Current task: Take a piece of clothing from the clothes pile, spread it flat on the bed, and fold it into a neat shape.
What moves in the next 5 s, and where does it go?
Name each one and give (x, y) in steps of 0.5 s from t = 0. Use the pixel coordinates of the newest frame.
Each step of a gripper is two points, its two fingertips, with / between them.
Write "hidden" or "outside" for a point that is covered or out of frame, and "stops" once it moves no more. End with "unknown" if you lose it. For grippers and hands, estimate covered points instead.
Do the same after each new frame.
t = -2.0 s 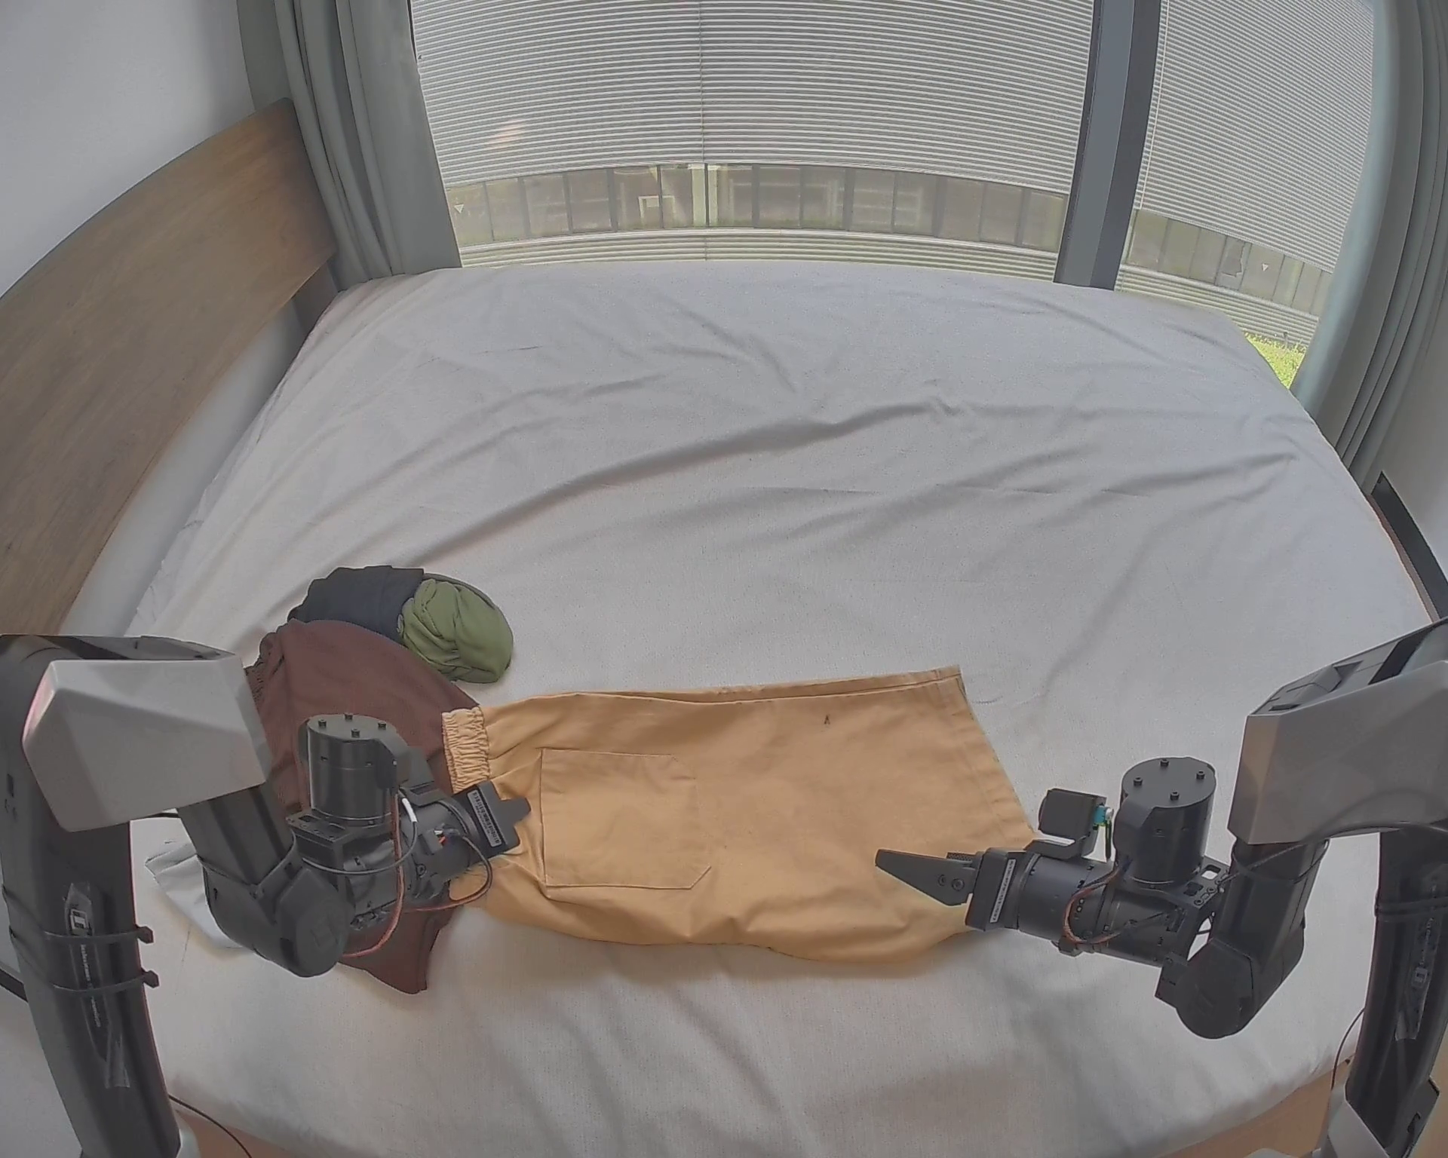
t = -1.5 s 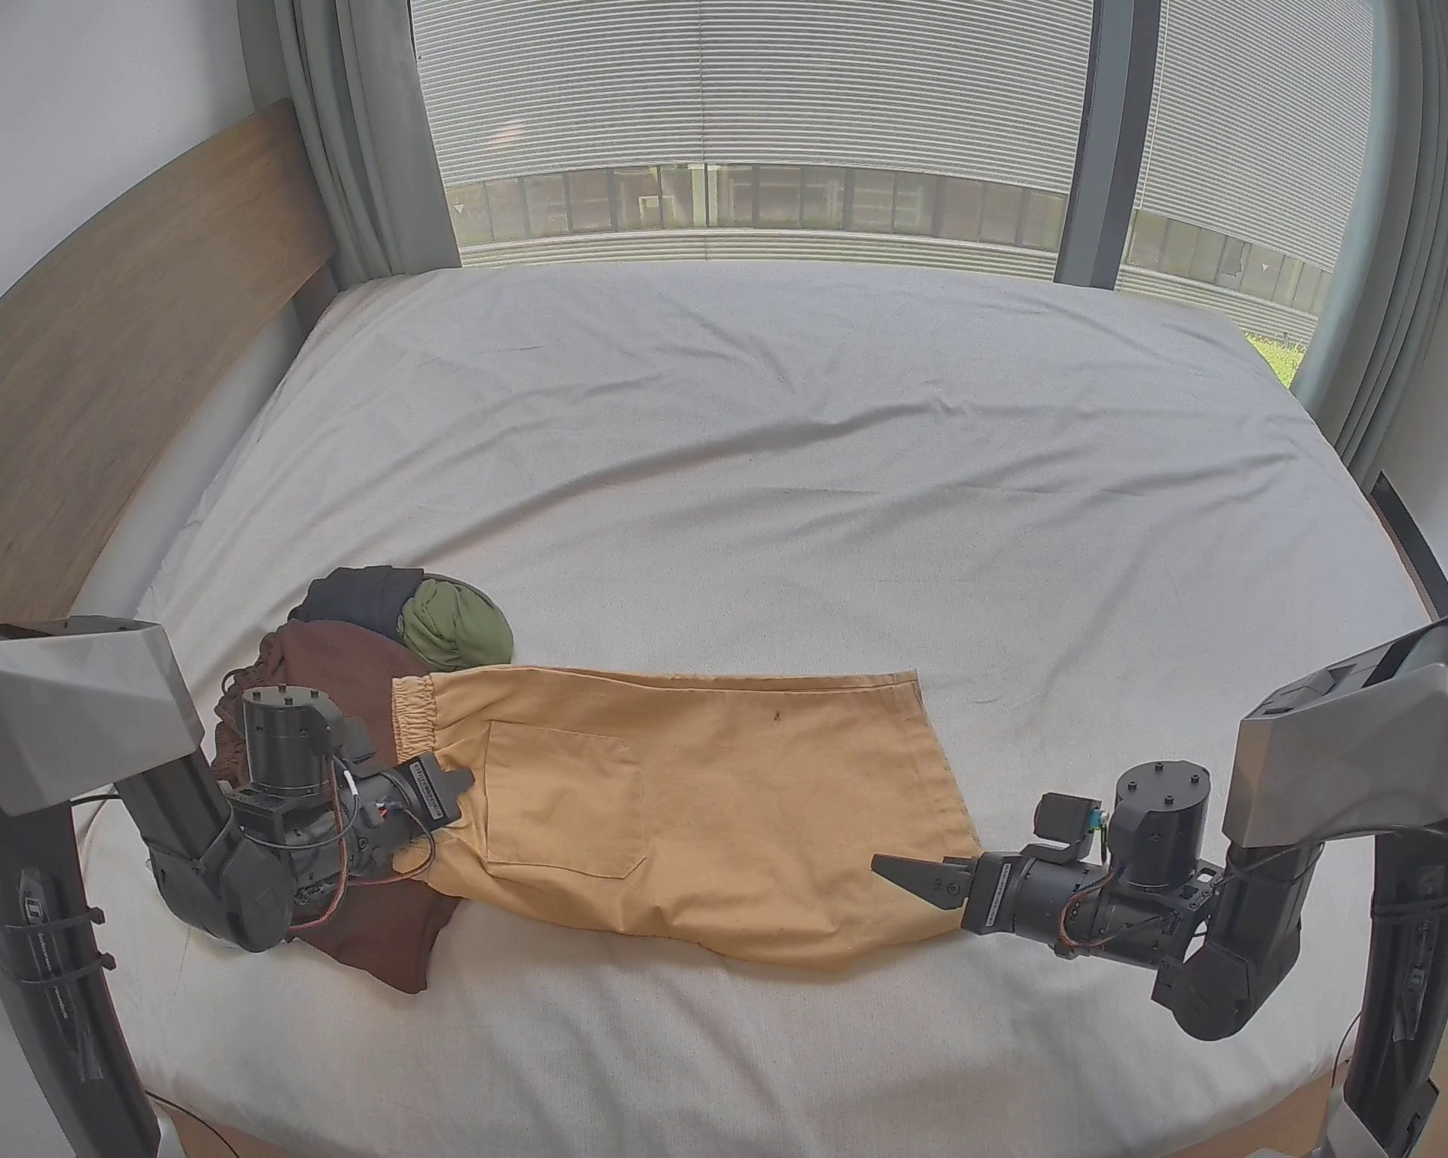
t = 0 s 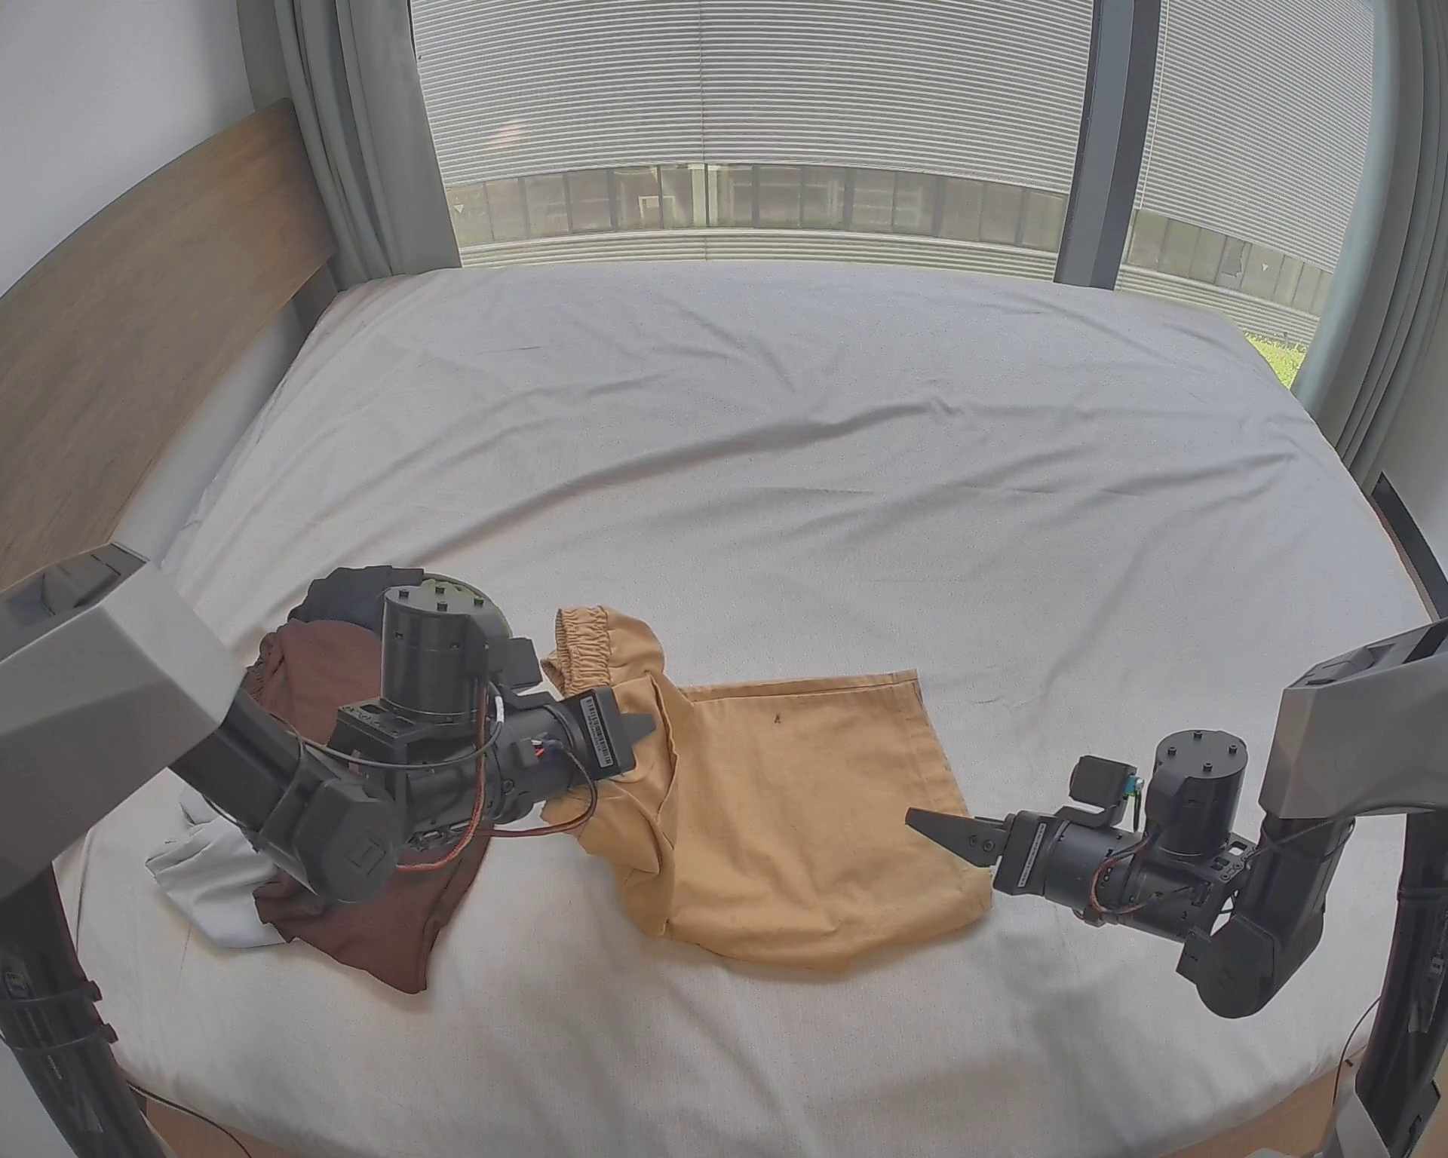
tan shorts: (774, 803) (794, 806) (814, 808) (828, 813) stops
robot's left gripper: (637, 723)/(649, 719) (689, 709)/(703, 705) (778, 715)/(792, 711) (829, 731)/(843, 727) (806, 765)/(890, 745) (750, 776)/(857, 750) (622, 773)/(726, 754) (462, 756)/(542, 738) (388, 740)/(471, 778) (377, 760)/(454, 835) (383, 777)/(459, 850)
robot's right gripper: (914, 808)/(979, 816) (934, 783)/(996, 794) (963, 747)/(1022, 765) (978, 728)/(1035, 750) (978, 728)/(1034, 750) (969, 743)/(1026, 763) (957, 757)/(1016, 775) (942, 772)/(1002, 788) (940, 784)/(1001, 799) (938, 809)/(1000, 824) (938, 843)/(1001, 858)

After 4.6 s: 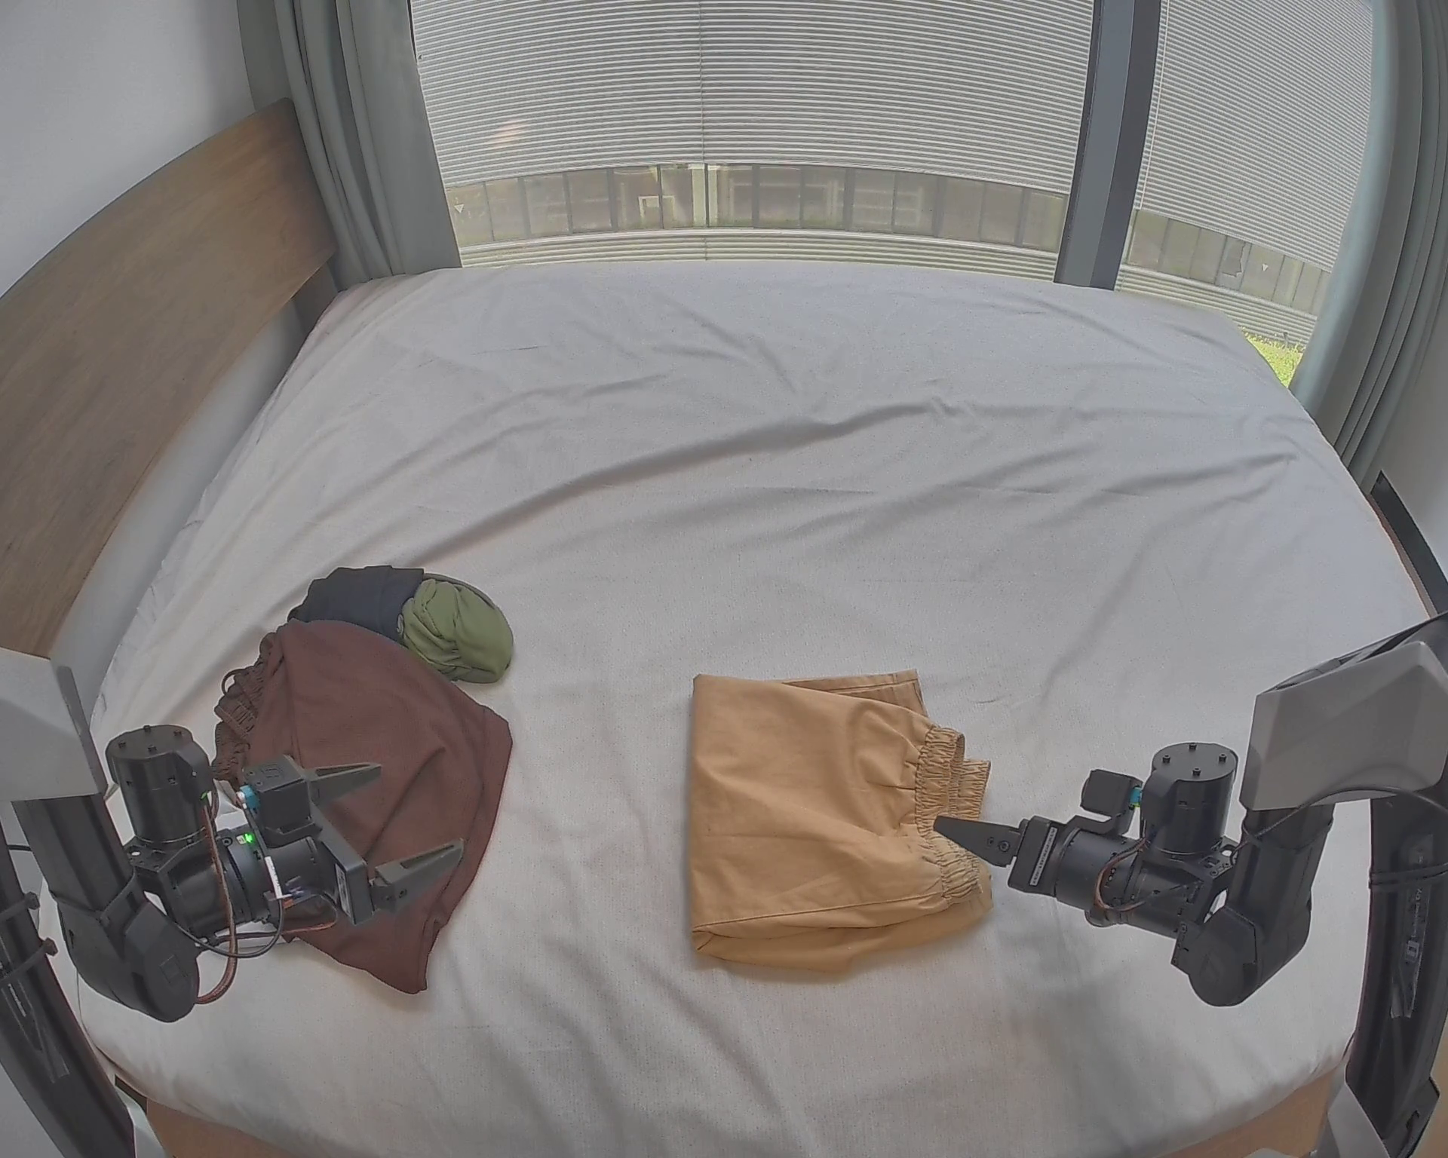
tan shorts: (833, 823) (833, 823) (833, 823) (833, 823) (833, 823) (833, 822) (833, 819) (818, 806) (814, 771) (814, 732) (793, 666)
robot's right gripper: (940, 815)/(1003, 830) (936, 847)/(999, 863) (914, 861)/(978, 879) (877, 858)/(937, 886) (877, 851)/(938, 879) (896, 863)/(926, 877) (905, 868)/(914, 872) (880, 817)/(890, 821) (870, 748)/(879, 752) (862, 676)/(870, 681) (837, 597)/(846, 603)

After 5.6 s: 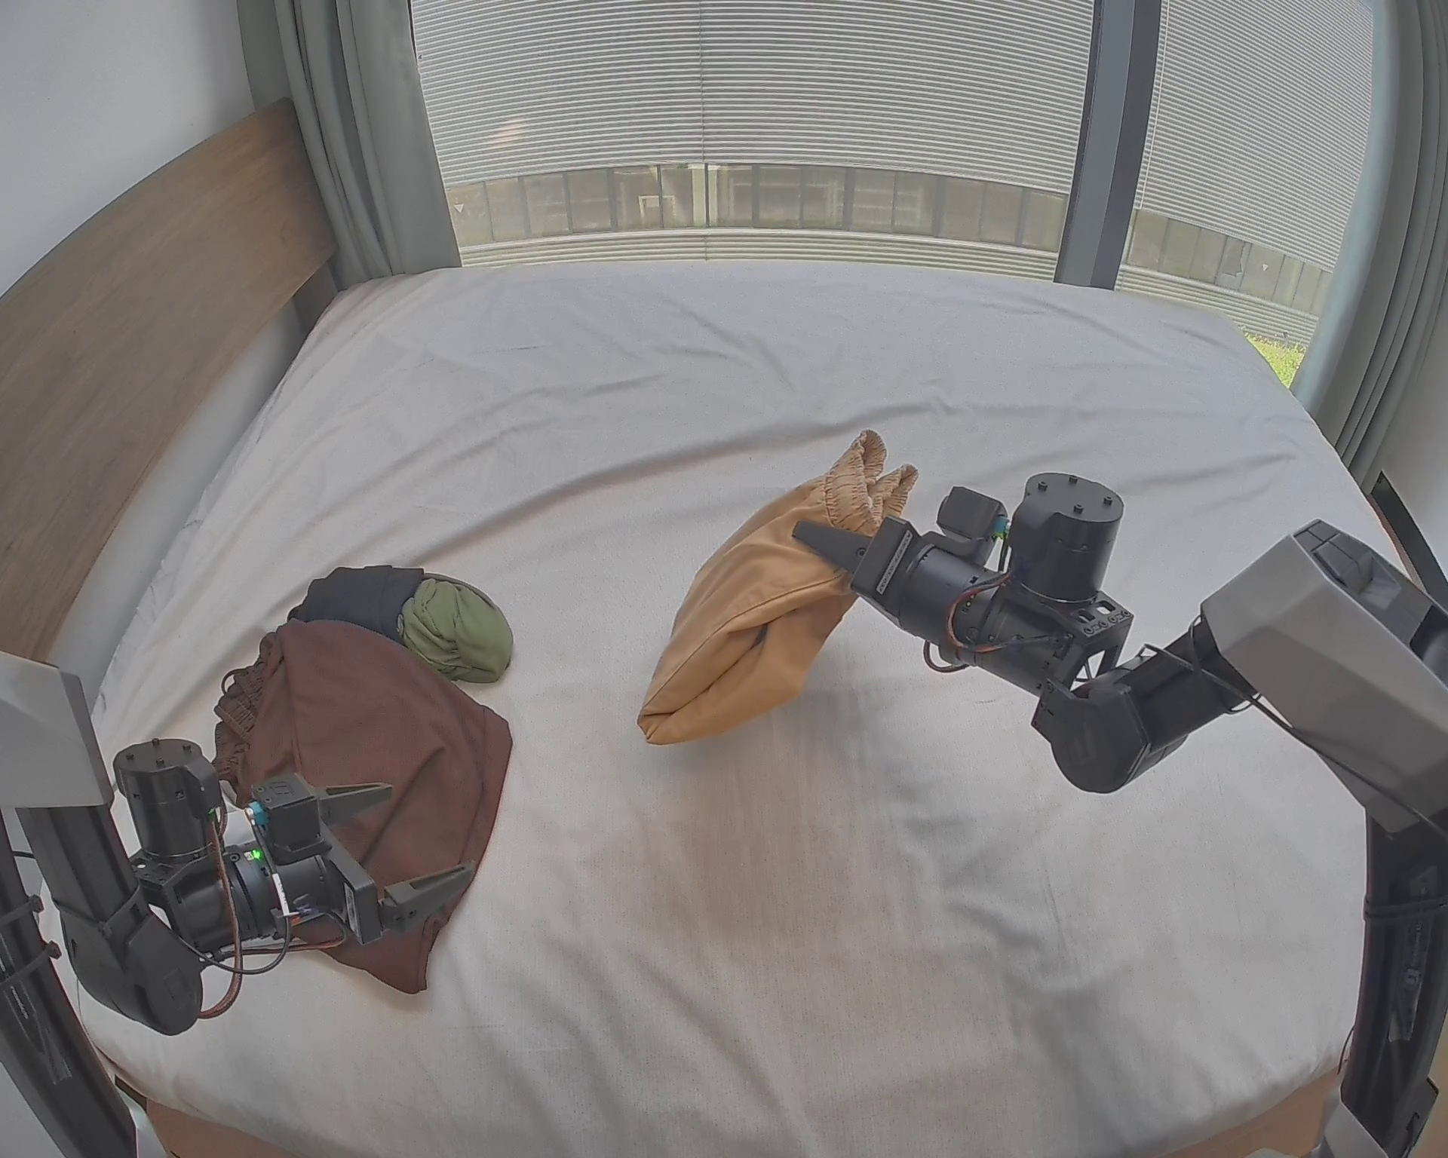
tan shorts: (765, 597) (744, 577) (741, 600) (762, 660) (770, 667) (778, 670) stops
robot's left gripper: (391, 789)/(467, 864) (390, 791)/(466, 866) (389, 793)/(465, 867) (389, 792)/(465, 866) (390, 790)/(466, 864) (388, 786)/(464, 860) (388, 781)/(464, 854) (387, 774)/(464, 846) (387, 774)/(464, 846) (388, 768)/(464, 840) (408, 730)/(491, 818)
robot's right gripper: (802, 522)/(811, 530) (766, 481)/(775, 489) (784, 544)/(793, 551) (822, 647)/(831, 652) (827, 666)/(845, 676) (812, 758)/(879, 778) (728, 706)/(801, 729) (766, 600)/(827, 636) (807, 674)/(866, 703) (813, 667)/(873, 697) (856, 650)/(929, 661)

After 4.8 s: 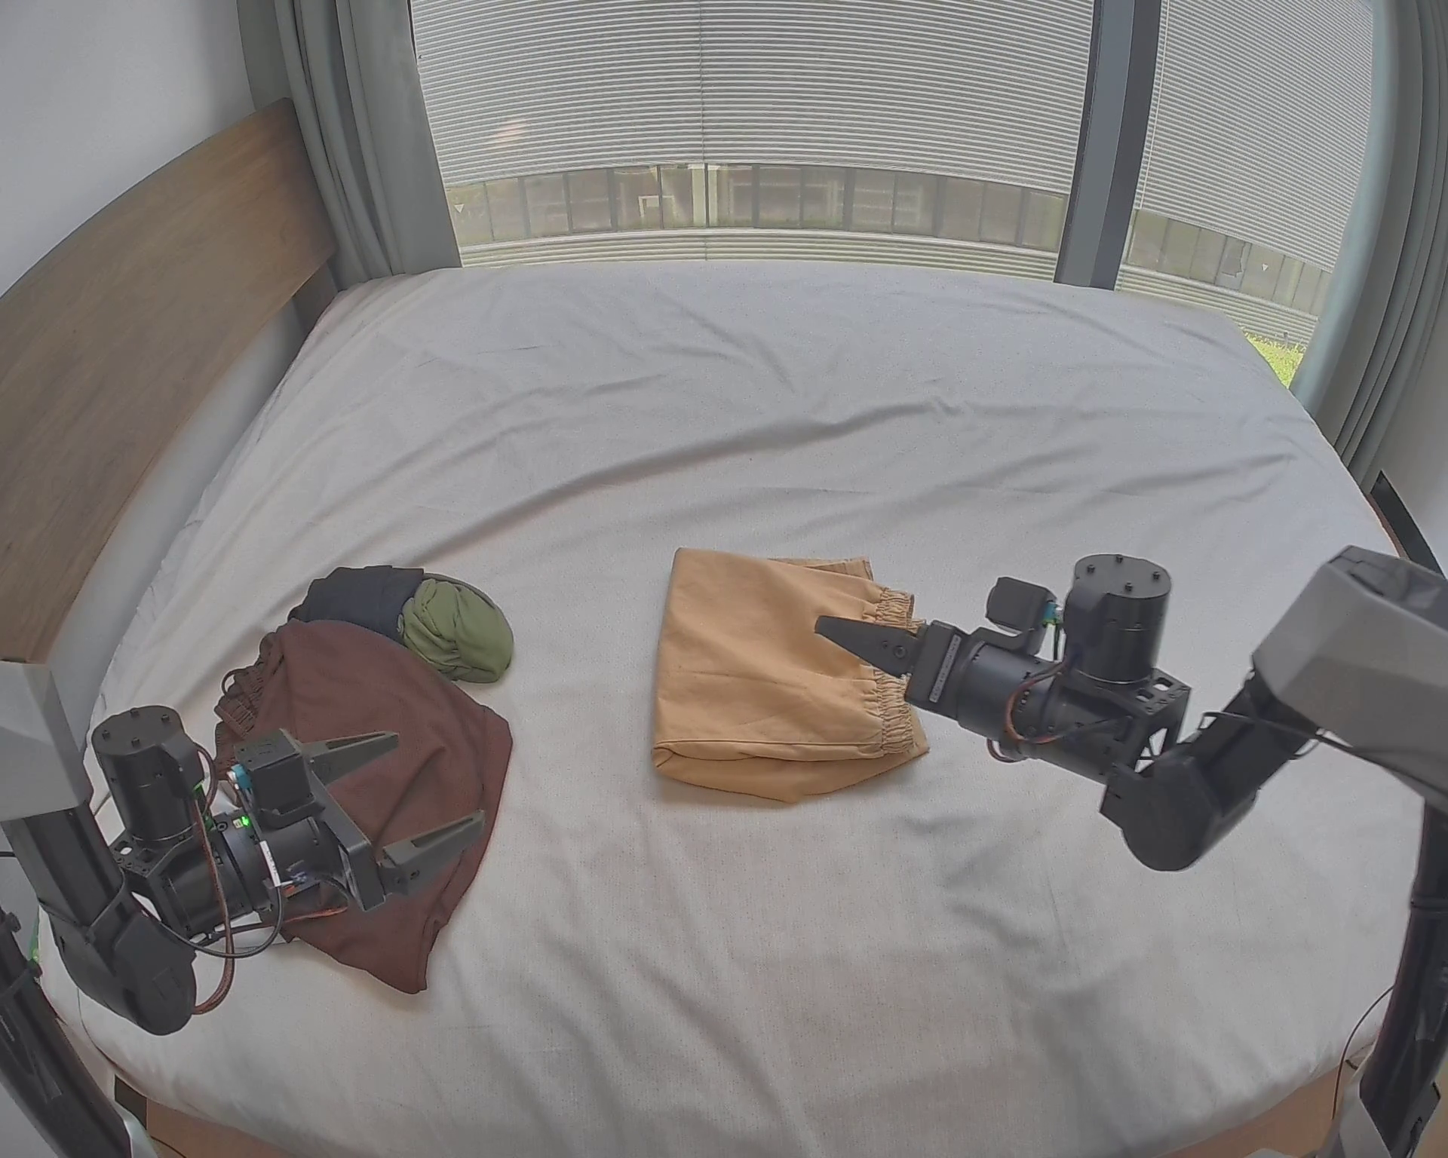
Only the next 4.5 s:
robot's left gripper: (395, 738)/(475, 815) (445, 739)/(532, 847) (427, 765)/(516, 894) (340, 835)/(434, 953) (216, 910)/(317, 1025) (175, 1000)/(277, 1121) (122, 980)/(228, 1089) (86, 973)/(192, 1041) (63, 968)/(166, 1026) (64, 968)/(167, 1027)
robot's right gripper: (823, 617)/(889, 647) (939, 727)/(1015, 695) (1069, 829)/(1135, 768) (1198, 825)/(1250, 761) (1334, 902)/(1367, 819) (1392, 949)/(1429, 868) (1385, 948)/(1446, 900) (1395, 935)/outside (1385, 945)/outside (1372, 959)/(1446, 909)

